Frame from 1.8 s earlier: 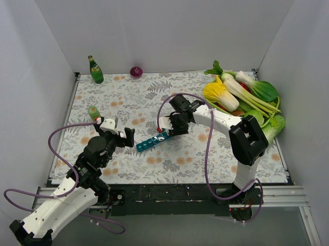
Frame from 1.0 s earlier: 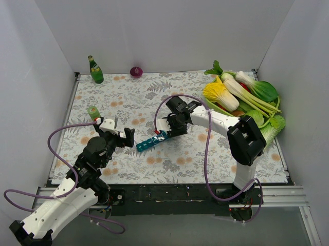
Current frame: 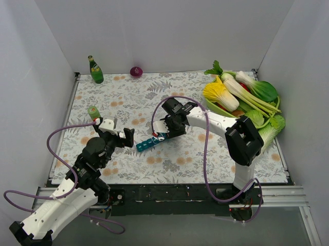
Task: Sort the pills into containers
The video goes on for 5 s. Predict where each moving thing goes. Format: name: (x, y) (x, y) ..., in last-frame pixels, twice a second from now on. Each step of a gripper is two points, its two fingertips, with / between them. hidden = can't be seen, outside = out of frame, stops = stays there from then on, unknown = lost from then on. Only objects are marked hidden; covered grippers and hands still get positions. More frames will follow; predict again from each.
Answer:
white pill bottle: hidden hidden hidden hidden hidden hidden hidden hidden (221, 72) (217, 82) (201, 106)
robot's right gripper: (177, 134)/(174, 125) (177, 134)/(173, 125) (177, 134)/(174, 125) (177, 133)/(173, 125) (177, 133)/(173, 124) (177, 134)/(173, 125) (175, 135)/(172, 126) (176, 133)/(174, 124) (192, 93)/(196, 81) (230, 80)/(236, 69) (189, 119)/(190, 107)

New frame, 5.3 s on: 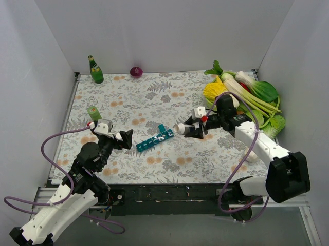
white pill bottle: (185, 129) (178, 135) (175, 134) (174, 132) (173, 132) (172, 132) hidden hidden hidden hidden hidden
robot's right gripper: (184, 136)/(182, 125) (180, 142)/(178, 133) (179, 138)/(177, 129) (179, 135)/(176, 126) (178, 135)/(175, 126) stops

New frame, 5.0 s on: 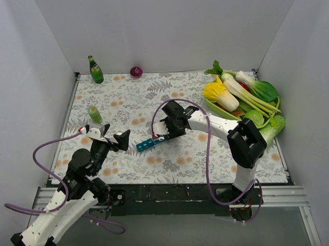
white pill bottle: hidden hidden hidden (177, 107) (178, 122) (179, 127) stops
white bottle cap: (120, 136) (120, 136) (120, 136) hidden hidden hidden (123, 135) (141, 127) (161, 122) (170, 122) (171, 123)
robot's left gripper: (109, 124)/(129, 129) (109, 124)/(129, 129) (110, 124)/(130, 129) (122, 126)/(141, 128) (115, 138)/(132, 132) (114, 140)/(128, 136) (116, 137)/(124, 134) (126, 133)/(132, 131) (163, 125)/(165, 123) (170, 124)/(171, 121) (169, 125)/(171, 122)
robot's right gripper: (177, 133)/(173, 124) (177, 134)/(173, 125) (175, 134)/(173, 125) (175, 116)/(176, 105) (178, 132)/(176, 121) (179, 135)/(176, 124) (179, 135)/(176, 124) (179, 136)/(177, 125) (180, 133)/(181, 122) stops

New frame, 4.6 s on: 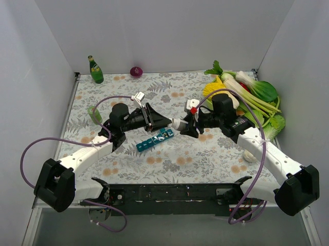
white pill bottle: (180, 125) (180, 126) (181, 127) (181, 128) (181, 130) (179, 136) (178, 135) (177, 129) (176, 127) (178, 127) (178, 131)
white bottle cap: (171, 122) (171, 124) (173, 125) (174, 126) (174, 128) (173, 132) (172, 132) (170, 125) (169, 124) (171, 124) (171, 128)
robot's left gripper: (170, 124)/(171, 121) (169, 125)/(171, 122) (171, 125)/(173, 122) (171, 128)/(174, 125) (171, 127)/(174, 124) (171, 129)/(174, 130) (167, 124)/(174, 126) (160, 121)/(167, 122) (159, 121)/(167, 115) (166, 125)/(173, 120) (170, 126)/(173, 123)
robot's right gripper: (179, 132)/(181, 122) (180, 133)/(181, 123) (179, 134)/(180, 124) (180, 136)/(181, 125) (178, 136)/(180, 126) (176, 143)/(175, 136) (176, 143)/(174, 136) (176, 138)/(175, 129) (176, 134)/(177, 123) (176, 133)/(177, 122) (177, 135)/(177, 125)

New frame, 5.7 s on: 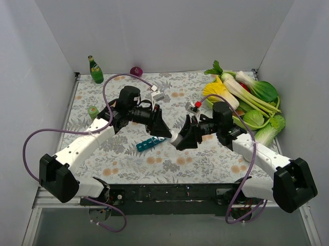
white pill bottle: (178, 140) (177, 136) (176, 132) (177, 129) (179, 130) (177, 138) (175, 141) (175, 134) (177, 127) (179, 128) (178, 138)
white bottle cap: (172, 136) (170, 133) (169, 129) (170, 127) (172, 128) (171, 134) (170, 137) (169, 131) (170, 125) (171, 126) (172, 135)
robot's left gripper: (170, 132)/(172, 135) (162, 118)/(168, 124) (158, 126)/(165, 122) (165, 128)/(172, 122) (169, 127)/(173, 124) (169, 133)/(171, 136) (164, 123)/(170, 131) (157, 126)/(164, 123) (164, 127)/(171, 118) (169, 126)/(172, 122) (170, 133)/(173, 134)
robot's right gripper: (175, 147)/(174, 140) (177, 147)/(174, 139) (176, 134)/(176, 123) (176, 135)/(176, 124) (176, 135)/(176, 124) (173, 147)/(172, 139) (175, 151)/(172, 143) (175, 135)/(175, 124) (177, 133)/(178, 122) (177, 134)/(178, 123) (175, 146)/(175, 136)

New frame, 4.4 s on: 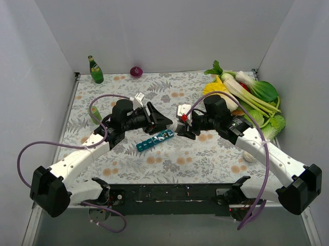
white pill bottle: (178, 128) (179, 134) (177, 142) (176, 135) (177, 131) (179, 133) (179, 137) (176, 144) (178, 135) (180, 136) (183, 138)
white bottle cap: (171, 126) (172, 132) (171, 139) (169, 132) (170, 128) (171, 131) (171, 135) (169, 140) (171, 133) (173, 134) (176, 136)
robot's left gripper: (168, 127)/(172, 122) (170, 130)/(174, 129) (168, 128)/(173, 137) (157, 122)/(165, 121) (165, 131)/(172, 124) (170, 131)/(173, 127) (169, 135)/(171, 137) (158, 122)/(167, 135) (162, 131)/(172, 128) (168, 136)/(177, 132) (173, 137)/(177, 137)
robot's right gripper: (177, 134)/(178, 122) (177, 140)/(178, 130) (175, 151)/(172, 143) (176, 141)/(175, 131) (177, 137)/(177, 126) (178, 137)/(178, 126) (175, 146)/(175, 137) (175, 153)/(173, 145) (178, 142)/(178, 132) (179, 142)/(179, 132) (179, 145)/(179, 134)

